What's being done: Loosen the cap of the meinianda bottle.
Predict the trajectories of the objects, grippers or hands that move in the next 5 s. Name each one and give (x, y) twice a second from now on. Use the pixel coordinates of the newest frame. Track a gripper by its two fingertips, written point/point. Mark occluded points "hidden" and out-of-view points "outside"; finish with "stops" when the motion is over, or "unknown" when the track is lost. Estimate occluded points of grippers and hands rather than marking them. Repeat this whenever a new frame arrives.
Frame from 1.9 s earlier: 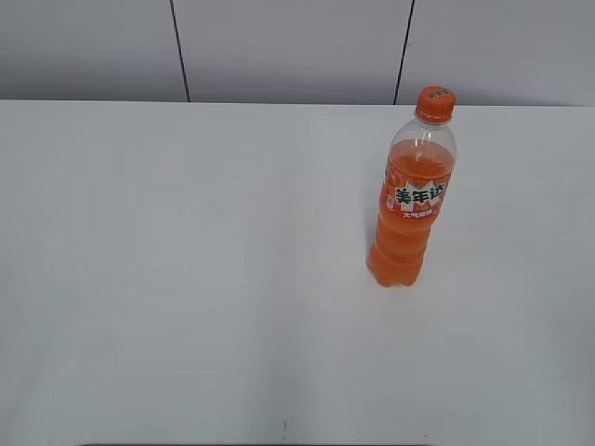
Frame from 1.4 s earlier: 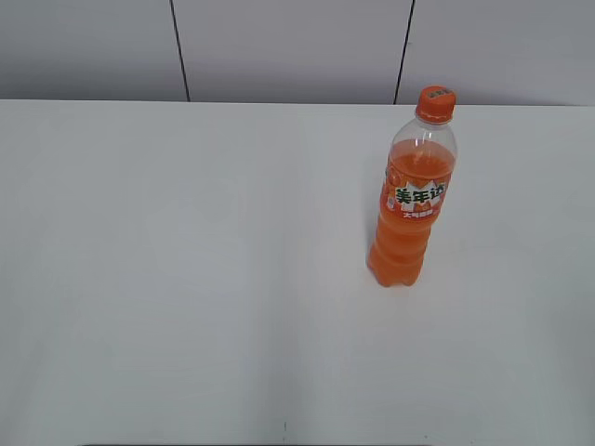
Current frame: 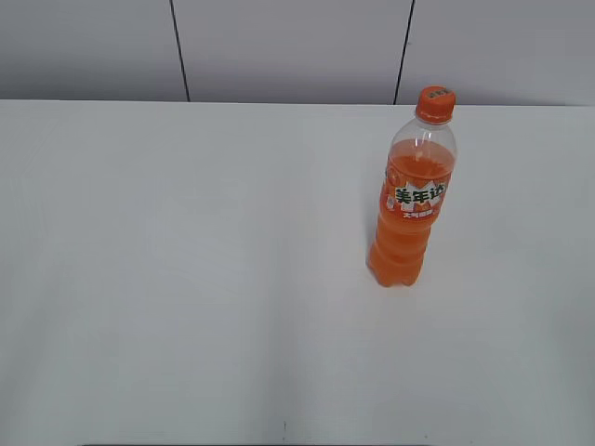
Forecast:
robot's left gripper: outside outside outside outside outside (45, 89)/(86, 104) (171, 143)/(190, 169) (257, 152)/(269, 186) (341, 168)/(352, 202) (390, 171)/(403, 208) (411, 183)/(426, 220)

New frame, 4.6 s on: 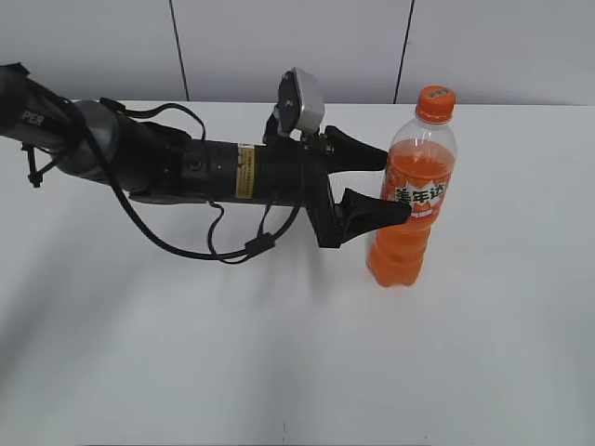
robot's left gripper: (393, 171)/(406, 208) (415, 182)/(430, 219) (424, 191)/(438, 223) stops
robot's right gripper: outside outside outside outside outside outside outside (493, 28)/(535, 33) (445, 61)/(485, 64) (428, 65)/(469, 65) (430, 72)/(469, 70)

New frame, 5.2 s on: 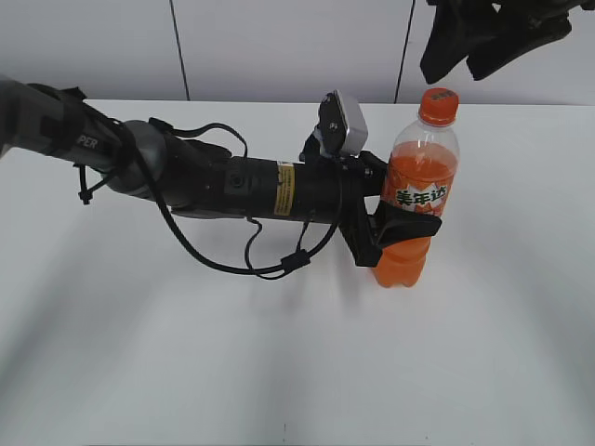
robot's right gripper: (427, 81)/(466, 79) (422, 97)/(460, 94) (422, 97)/(460, 94) (419, 118)/(457, 114) (415, 117)/(451, 115) (424, 117)/(450, 114) (435, 124)/(442, 105) (449, 125)/(433, 102) (451, 125)/(434, 94) (451, 102)/(437, 47) (419, 53)/(478, 56)

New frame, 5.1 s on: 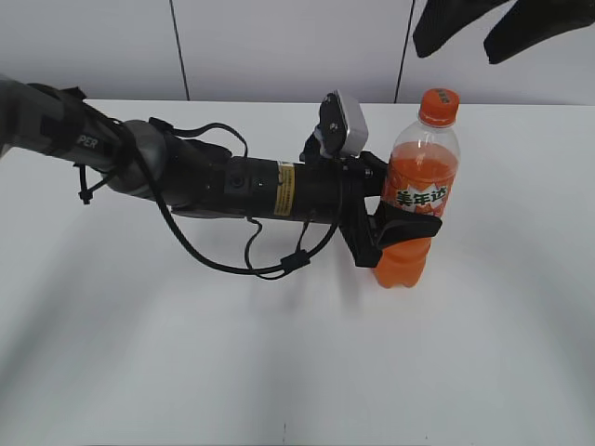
robot's right gripper: (423, 52)/(484, 58) (413, 82)/(473, 87) (413, 107)/(462, 109) (421, 105)/(456, 107) (421, 105)/(455, 106) (425, 107)/(452, 107) (437, 115)/(446, 98) (449, 119)/(439, 95) (452, 123)/(438, 93) (460, 109)/(445, 62) (433, 64)/(479, 55)

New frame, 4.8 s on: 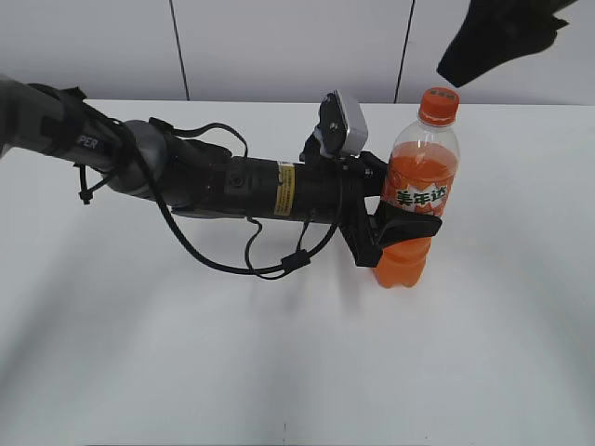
robot's right gripper: (448, 77)/(469, 43) (418, 77)/(473, 87) (414, 107)/(466, 113) (423, 106)/(454, 110) (427, 112)/(450, 106) (443, 118)/(435, 95) (445, 113)/(434, 95) (442, 104)/(430, 63) (428, 69)/(470, 64) (416, 107)/(460, 105) (425, 107)/(450, 106)

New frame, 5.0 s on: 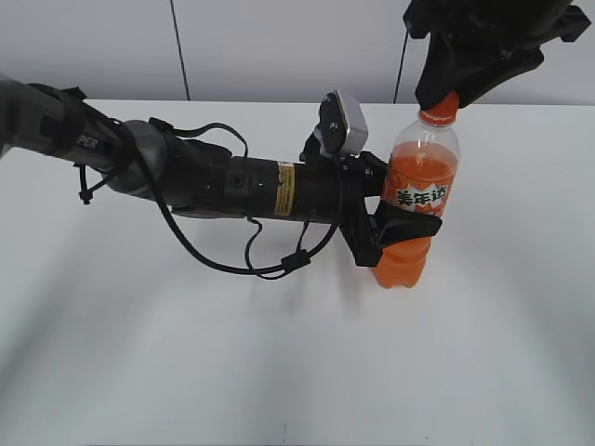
orange bottle cap: (439, 103) (439, 103) (440, 104) (439, 102) (439, 102) (439, 102) (439, 102) (440, 102) (441, 103) (442, 103) (449, 95)
robot's right gripper: (425, 108)/(450, 106) (439, 118)/(437, 96) (445, 120)/(432, 97) (442, 132)/(423, 88) (445, 91)/(448, 46) (420, 75)/(474, 77) (412, 104)/(462, 105) (425, 108)/(452, 107) (437, 119)/(437, 97) (444, 119)/(432, 96) (459, 101)/(444, 76)

